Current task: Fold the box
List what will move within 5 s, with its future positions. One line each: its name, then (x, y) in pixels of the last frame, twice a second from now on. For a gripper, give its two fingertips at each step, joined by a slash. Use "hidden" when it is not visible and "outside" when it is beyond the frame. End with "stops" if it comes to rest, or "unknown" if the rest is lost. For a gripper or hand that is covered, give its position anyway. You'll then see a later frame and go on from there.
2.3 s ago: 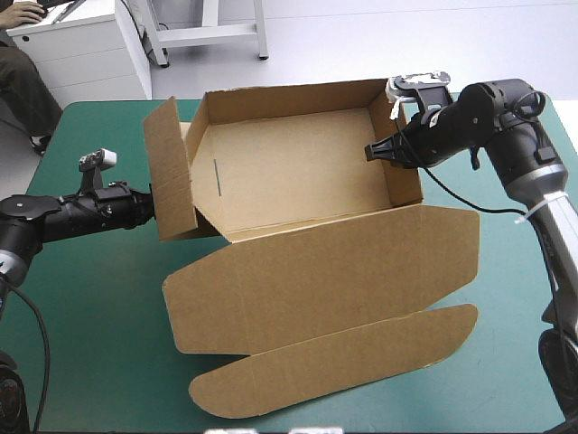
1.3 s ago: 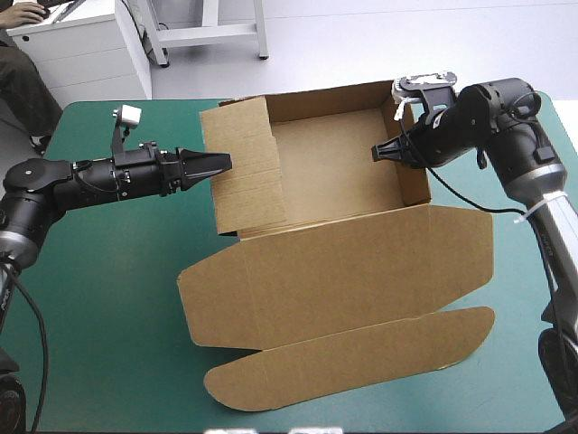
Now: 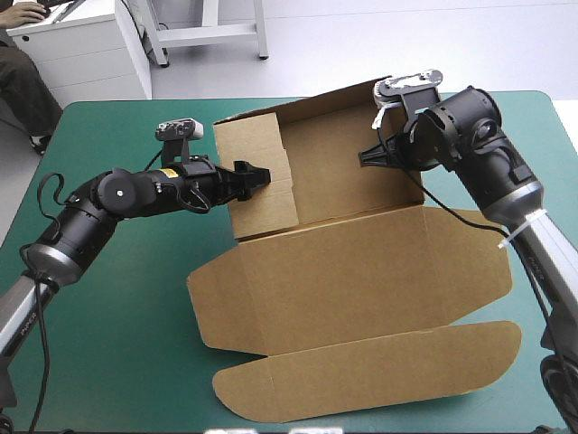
brown cardboard box: (349, 259) (347, 251) (341, 246) (332, 257) (323, 277) (314, 297) (315, 298) stops
left gripper: (269, 173)/(269, 181) (258, 177)/(258, 183) (251, 177)/(250, 183) (247, 185)/(244, 190) (243, 200)/(238, 202) (240, 215)/(232, 214) (245, 186)/(230, 186) (251, 155)/(227, 156) (239, 146)/(207, 143) (174, 261)/(154, 229) (131, 367)/(118, 311)
right gripper: (401, 171)/(409, 169) (406, 168)/(414, 166) (404, 167)/(412, 166) (397, 178)/(406, 177) (390, 197)/(398, 196) (382, 216)/(390, 215) (380, 199)/(401, 197) (378, 179)/(413, 176) (384, 161)/(431, 158) (380, 171)/(426, 166) (372, 189)/(417, 185)

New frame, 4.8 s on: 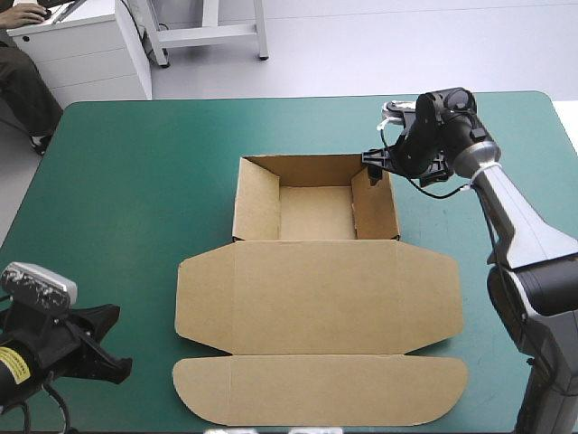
brown cardboard box: (319, 297) (319, 297) (319, 296) (319, 296) (320, 296) (322, 295) (359, 280) (452, 246) (509, 228) (510, 234) (511, 240)
left gripper: (131, 364)/(118, 308) (131, 371)/(119, 315) (132, 378)/(119, 322) (132, 384)/(119, 329) (132, 384)/(120, 329) (133, 383)/(120, 328) (133, 384)/(120, 329) (132, 385)/(119, 331) (132, 385)/(119, 331) (131, 382)/(117, 328) (129, 382)/(115, 327)
right gripper: (373, 184)/(417, 181) (371, 197)/(415, 193) (368, 209)/(413, 204) (366, 221)/(411, 216) (372, 218)/(408, 214) (380, 213)/(402, 210) (387, 209)/(396, 206) outside outside outside (545, 154)/(568, 160)

